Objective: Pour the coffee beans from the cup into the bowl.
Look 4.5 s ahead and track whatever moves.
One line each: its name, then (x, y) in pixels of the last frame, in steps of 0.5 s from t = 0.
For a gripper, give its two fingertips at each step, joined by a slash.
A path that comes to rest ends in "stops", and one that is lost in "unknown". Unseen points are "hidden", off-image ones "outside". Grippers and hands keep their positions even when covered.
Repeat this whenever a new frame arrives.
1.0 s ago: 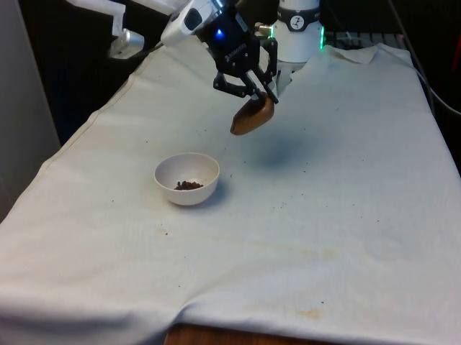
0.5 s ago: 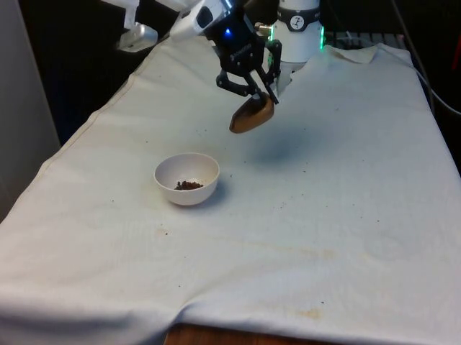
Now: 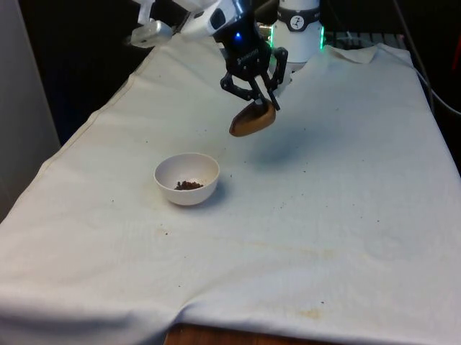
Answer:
brown wooden cup: (254, 119) (254, 121) (257, 125) (263, 130) (268, 136) (275, 138) (279, 137) (286, 137) (287, 148) (289, 159)
black robot gripper: (265, 110)/(278, 109) (267, 114)/(279, 113) (271, 119)/(283, 119) (278, 125)/(289, 127) (284, 132)/(294, 134) (292, 135)/(300, 137) (295, 135)/(303, 137) (301, 136)/(309, 139) (298, 144)/(313, 145) (295, 152)/(317, 152)

